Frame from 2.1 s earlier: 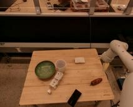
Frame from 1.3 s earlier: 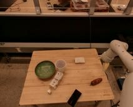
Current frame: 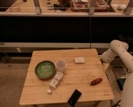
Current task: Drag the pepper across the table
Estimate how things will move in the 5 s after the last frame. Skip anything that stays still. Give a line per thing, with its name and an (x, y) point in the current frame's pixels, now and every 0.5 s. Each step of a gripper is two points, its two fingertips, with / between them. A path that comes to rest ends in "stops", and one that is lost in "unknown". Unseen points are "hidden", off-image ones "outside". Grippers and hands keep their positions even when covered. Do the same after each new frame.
dark red pepper: (96, 82) (96, 82) (96, 82) (96, 82) (96, 82) (96, 82) (96, 81) (95, 81) (92, 80) (90, 79) (87, 77)
robot's right gripper: (102, 70)/(95, 58) (104, 75)/(96, 63) (104, 84)/(97, 70) (102, 86)/(95, 72) (101, 87)/(95, 73) (98, 85)/(94, 77) (96, 82)/(94, 78) (95, 81)/(93, 77) (93, 80)/(91, 76) (90, 78)/(88, 75) (88, 77)/(85, 73)

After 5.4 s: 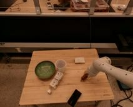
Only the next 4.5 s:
dark red pepper: (85, 76) (84, 75) (82, 74) (81, 73) (79, 72) (77, 71) (76, 71) (75, 70) (74, 69) (73, 68)
robot's right gripper: (86, 76)/(84, 73) (84, 76)/(82, 72) (83, 74)/(81, 71) (82, 73)/(79, 69) (80, 72)/(78, 69) (79, 72)/(76, 68) (77, 71)/(75, 67) (76, 70)/(74, 67) (76, 69)/(73, 66) (74, 68)/(72, 65)

